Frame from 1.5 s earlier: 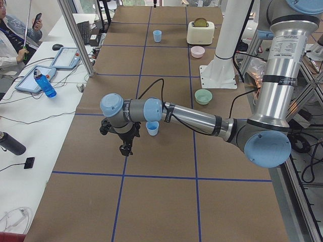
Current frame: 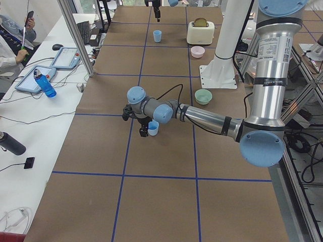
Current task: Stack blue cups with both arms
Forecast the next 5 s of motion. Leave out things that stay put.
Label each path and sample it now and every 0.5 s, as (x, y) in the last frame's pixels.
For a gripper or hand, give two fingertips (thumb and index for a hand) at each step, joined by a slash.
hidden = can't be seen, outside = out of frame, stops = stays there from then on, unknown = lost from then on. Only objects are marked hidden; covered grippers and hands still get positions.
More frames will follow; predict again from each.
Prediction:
light blue cup: (152, 128) (152, 128) (152, 128) (152, 127) (152, 122) (149, 115) (146, 104) (148, 91) (151, 82) (154, 76) (155, 75)
hand on the right: (29, 20)/(33, 19) (38, 24)/(43, 25) (42, 26)/(47, 27) (35, 23)/(40, 24) (28, 21)/(33, 21) (23, 19)/(28, 19) (21, 19)/(26, 18) stops
robot's left gripper: (147, 135)/(151, 122) (149, 136)/(152, 124) (151, 136)/(154, 126) (152, 133)/(153, 129) (152, 129)/(152, 129) (149, 117)/(149, 117) (144, 103)/(144, 103) (147, 91)/(147, 90) (152, 82)/(152, 82) (154, 78)/(154, 77) (156, 76)/(156, 76)
robot's right gripper: (158, 21)/(156, 17) (158, 22)/(156, 18) (158, 22)/(156, 18) (159, 22)/(156, 18) (158, 22)/(156, 18) (159, 23)/(157, 19) (158, 26)/(156, 22) (157, 29)/(155, 25) (157, 31)/(155, 27) (157, 32)/(155, 29) (156, 33)/(155, 30)

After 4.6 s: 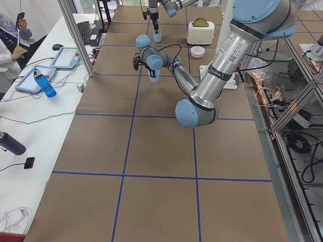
light blue cup: (154, 76) (155, 74) (156, 73) (156, 72) (158, 70) (159, 70) (160, 71) stops
light blue cup: (157, 36) (157, 36) (156, 36) (155, 36) (151, 35) (148, 35) (146, 36) (145, 36) (145, 38) (147, 41) (149, 45)
robot's left gripper: (155, 77)/(155, 77) (156, 76)/(156, 76) (156, 75)/(156, 74) (157, 74)/(157, 74) (159, 71)/(159, 71) (160, 72)/(160, 72) (161, 72)/(161, 72) (161, 72)/(161, 72) (162, 73)/(161, 68) (157, 73)/(157, 64) (149, 78)/(151, 68)
robot's right gripper: (157, 32)/(155, 29) (156, 32)/(155, 31) (155, 32)/(155, 31) (154, 31)/(154, 31) (151, 32)/(150, 31) (147, 31)/(147, 31) (145, 32)/(145, 31) (144, 32)/(144, 32) (143, 32)/(143, 32) (144, 35)/(144, 34) (147, 40)/(147, 40)

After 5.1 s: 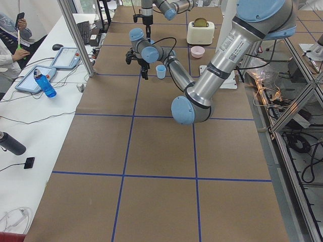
light blue cup: (150, 45) (154, 50) (157, 55) (161, 59) (162, 61) (162, 62) (162, 64) (162, 67) (161, 69) stops
robot's left gripper: (147, 80)/(149, 70) (138, 89)/(141, 78) (133, 96)/(137, 85) (133, 98)/(137, 87) (133, 99)/(137, 87) (133, 99)/(137, 88) (133, 99)/(137, 88) (133, 99)/(137, 88) (129, 101)/(134, 90) (121, 111)/(128, 100) (117, 129)/(125, 116)
robot's right gripper: (149, 42)/(149, 42) (155, 50)/(155, 50) (159, 54)/(159, 54) (160, 55)/(160, 55) (161, 57)/(161, 57) (161, 58)/(161, 58) (161, 59)/(161, 58) (161, 59)/(160, 56) (156, 52)/(154, 46) (146, 41)/(146, 36) (140, 28)/(140, 22)

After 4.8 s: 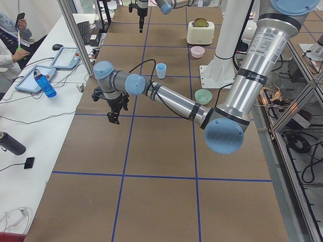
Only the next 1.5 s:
robot's left gripper: (118, 123)/(126, 110) (114, 143)/(124, 129) (118, 154)/(127, 139) (126, 163)/(134, 147)
robot's right gripper: (141, 33)/(141, 28) (141, 15)/(141, 10) (148, 2)/outside outside

